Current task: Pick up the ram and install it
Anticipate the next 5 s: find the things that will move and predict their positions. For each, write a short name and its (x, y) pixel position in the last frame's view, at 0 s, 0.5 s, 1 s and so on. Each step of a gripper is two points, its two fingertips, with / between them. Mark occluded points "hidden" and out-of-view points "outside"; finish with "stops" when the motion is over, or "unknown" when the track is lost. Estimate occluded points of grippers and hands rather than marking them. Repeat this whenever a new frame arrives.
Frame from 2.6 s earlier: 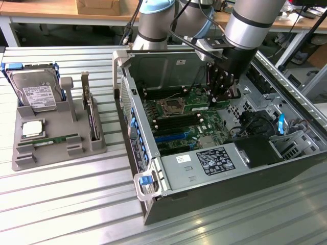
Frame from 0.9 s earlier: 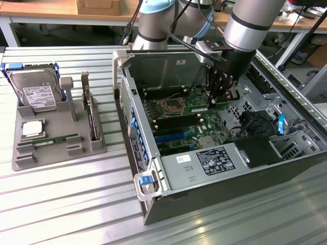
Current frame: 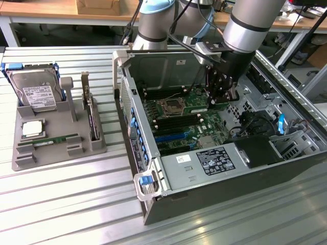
green RAM stick: (204, 109) (204, 109) (204, 110) (204, 110) (204, 110) (202, 111) (200, 112) (199, 113) (197, 114) (195, 114) (192, 114)
gripper: (209, 106)/(209, 107) (209, 107)/(209, 107) (209, 107)/(209, 108) (208, 108)/(209, 108) (208, 108)/(209, 109) (208, 109)/(208, 110) (206, 110)/(206, 111) (203, 111)/(203, 112) (201, 112)/(202, 112) (199, 112)/(199, 113) (196, 112)/(197, 112)

